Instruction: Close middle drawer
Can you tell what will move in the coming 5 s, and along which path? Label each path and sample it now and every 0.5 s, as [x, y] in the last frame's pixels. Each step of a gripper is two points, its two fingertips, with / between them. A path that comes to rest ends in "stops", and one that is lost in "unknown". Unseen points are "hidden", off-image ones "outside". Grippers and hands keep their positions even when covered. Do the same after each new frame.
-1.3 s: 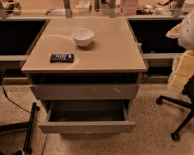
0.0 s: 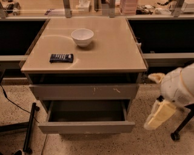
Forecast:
gray drawer: [87, 117] [87, 117] [87, 117] [87, 117] [87, 117] [87, 117] [87, 117] [87, 116] [87, 114] [87, 110] [87, 107]
robot gripper: [149, 77]/[148, 127] [131, 103]/[127, 145] [121, 117]/[116, 150] [115, 125]/[111, 147] [114, 130]/[112, 140] [114, 133]/[114, 135] [112, 134]/[113, 136] [111, 133]/[111, 136] [110, 130]/[110, 132] [109, 127]/[110, 129] [107, 117]/[107, 120]

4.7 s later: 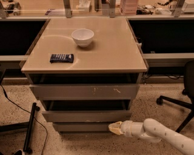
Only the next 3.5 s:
robot gripper: [109, 126]/[109, 128] [107, 117]/[107, 120] [106, 114]/[107, 117] [110, 117]/[110, 120] [120, 126]/[121, 128] [120, 128]/[120, 130] [122, 126]/[119, 132] [123, 124]/[116, 134]

